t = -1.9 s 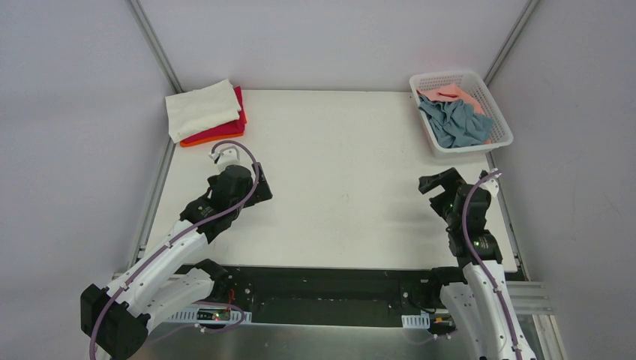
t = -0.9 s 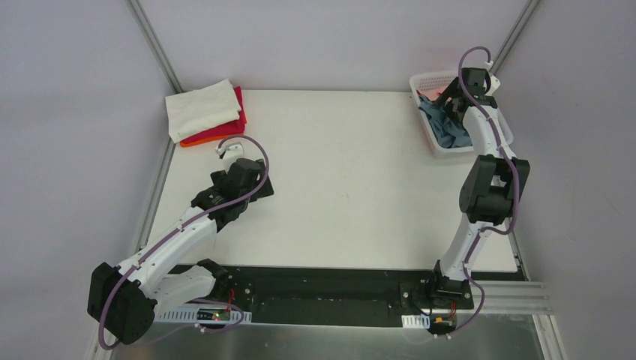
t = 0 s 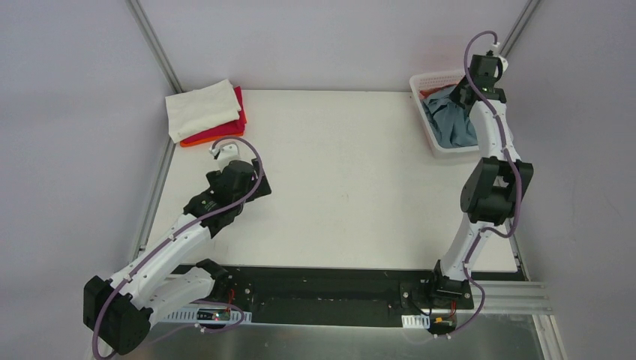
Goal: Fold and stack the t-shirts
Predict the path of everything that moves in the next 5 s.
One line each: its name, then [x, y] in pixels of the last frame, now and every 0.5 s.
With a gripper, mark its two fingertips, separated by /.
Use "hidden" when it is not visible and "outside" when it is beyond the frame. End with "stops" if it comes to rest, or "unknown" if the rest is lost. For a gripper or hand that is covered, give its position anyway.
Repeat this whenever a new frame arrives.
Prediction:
blue-grey t-shirt: [455, 115] [463, 99] [469, 76] [429, 98] [344, 112] [319, 171] [324, 191] stops
robot's left gripper: [234, 188]/[263, 180] [232, 189]/[261, 180] [232, 189]/[261, 180] [232, 188]/[261, 179] [228, 192]/[257, 183] [227, 195]/[255, 185] [238, 204]/[266, 195] [259, 204]/[283, 194] [280, 201]/[281, 200] stops
robot's right gripper: [458, 98]/[458, 98] [498, 48]/[498, 48] outside outside [346, 39]/[347, 39] [364, 138]/[364, 139] [390, 175]/[414, 192] [371, 184]/[397, 181] [362, 184]/[385, 172] [367, 179]/[387, 167] [371, 164]/[371, 164]

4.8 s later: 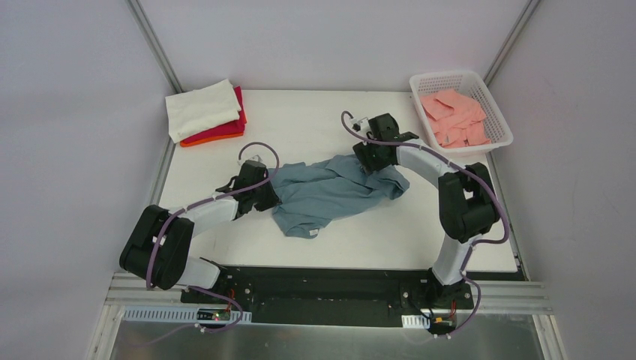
blue-grey t-shirt: [329, 192] [329, 186] [337, 146] [326, 160] [311, 182] [314, 187] [314, 187] [314, 187] [314, 187] [318, 204] [318, 214]
robot's left gripper: [280, 201]/[280, 201] [275, 193]/[275, 193] [237, 134]/[238, 134] [183, 118]/[183, 118] [181, 99]/[182, 98] [245, 127]/[263, 122] [242, 126]/[269, 118] [254, 193]/[281, 184] [280, 165]/[306, 158] [277, 197]/[303, 192] [282, 200]/[309, 195]
robot's right gripper: [365, 171]/[378, 164] [379, 157]/[380, 157] [431, 119]/[431, 119] [479, 118]/[479, 118] [474, 136]/[474, 136] [406, 171]/[420, 181] [413, 154]/[437, 171] [403, 183]/[428, 198] [372, 174]/[397, 183] [375, 194]/[400, 204] [373, 177]/[400, 183]

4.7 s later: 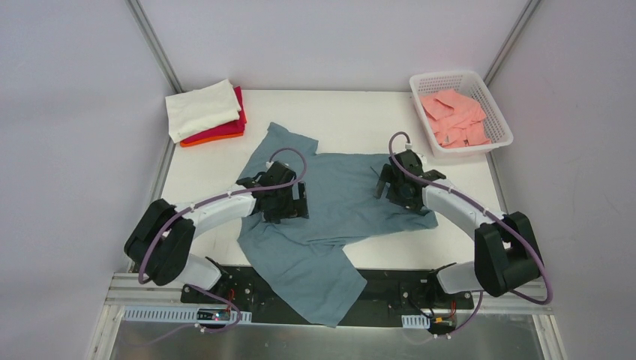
blue-grey t-shirt: [318, 214] [318, 214] [318, 214] [318, 214] [318, 214] [318, 214] [319, 214] [320, 213] [321, 213] [323, 211] [323, 202]
robot's left gripper: [281, 219]/[307, 214] [267, 148]/[293, 138] [262, 125]/[285, 118] [274, 128]/[277, 127] [275, 128]/[275, 128] [274, 128]/[274, 128] [273, 128]/[274, 128] [270, 128]/[271, 128] [270, 128]/[270, 128] [266, 128]/[266, 128] [260, 113]/[260, 112]
robot's right gripper: [378, 196]/[405, 205] [367, 166]/[391, 168] [370, 168]/[392, 170] [371, 170]/[393, 172] [372, 169]/[392, 171] [381, 164]/[400, 168] [370, 164]/[389, 167] [385, 167]/[402, 171] [399, 173]/[403, 174] [410, 168]/[411, 168] [424, 141]/[425, 141]

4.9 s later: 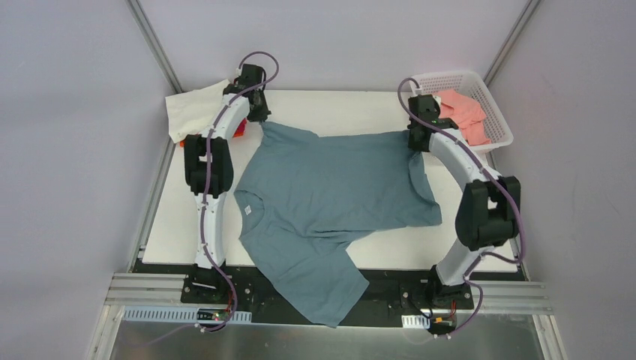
blue-grey t-shirt: [325, 205] [311, 176] [297, 156] [289, 190] [311, 196] [323, 187] [324, 185] [323, 186] [323, 187] [323, 185] [323, 177]
robot's left gripper: [262, 119]/[262, 119] [215, 52]/[215, 52] [139, 54]/[140, 54] [83, 43]/[84, 43] [241, 74]/[241, 74] [258, 92]/[258, 91] [261, 88]/[264, 87] [251, 81]/[275, 75] [249, 126]/[272, 116] [252, 163]/[275, 153] [248, 147]/[270, 136]
robot's right gripper: [422, 147]/[422, 147] [445, 118]/[446, 118] [477, 138]/[477, 138] [483, 152]/[483, 152] [416, 144]/[416, 144] [403, 140]/[404, 140] [404, 124]/[405, 124] [382, 116]/[409, 114] [374, 150]/[399, 157] [381, 177]/[405, 190] [383, 159]/[405, 172]

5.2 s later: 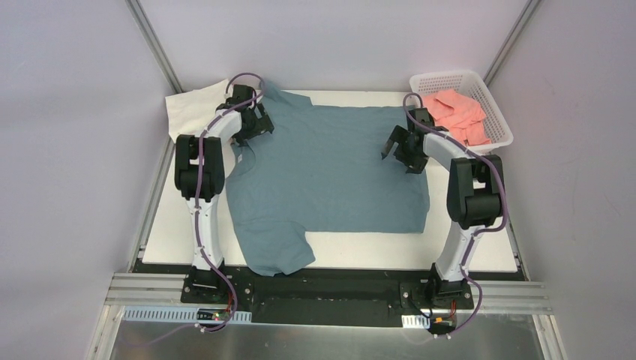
robot's left gripper: [248, 143]/[270, 132] [248, 156]/[273, 146] [240, 187]/[266, 176] [236, 186]/[263, 175] [234, 186]/[261, 175] [235, 187]/[261, 176] [237, 193]/[263, 182] [238, 196]/[264, 185] stops
robot's right gripper: [384, 157]/[407, 170] [411, 182]/[432, 202] [420, 215]/[428, 223] [421, 218]/[421, 218] [386, 186]/[388, 187] [370, 180]/[393, 189] [366, 175]/[384, 182] [374, 181]/[384, 184] [374, 185]/[379, 186] [406, 203]/[406, 204] [430, 235]/[430, 235]

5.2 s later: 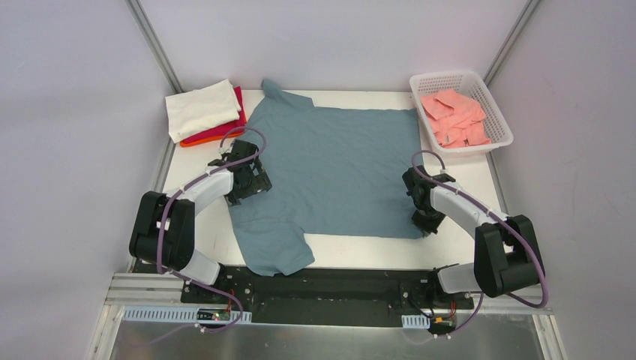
blue-grey t-shirt: [322, 176] [322, 176] [322, 176] [322, 176] [322, 176] [322, 176] [322, 182] [324, 181] [325, 175] [326, 164] [326, 160]
robot's left gripper: [241, 201]/[266, 189] [247, 236]/[275, 225] [256, 269]/[268, 266] [256, 267]/[270, 262] [263, 259]/[274, 256] [272, 257]/[272, 257] [260, 267]/[261, 267] [271, 248]/[271, 248] [272, 211]/[273, 211] [266, 184]/[267, 184] [262, 170]/[263, 170]
robot's right gripper: [428, 233]/[428, 233] [424, 233]/[424, 233] [421, 233]/[421, 233] [419, 233]/[419, 233] [418, 233]/[419, 233] [419, 234]/[419, 234] [428, 244]/[428, 244] [426, 241]/[426, 241] [423, 221]/[423, 221] [427, 201]/[427, 201] [427, 187]/[427, 187]

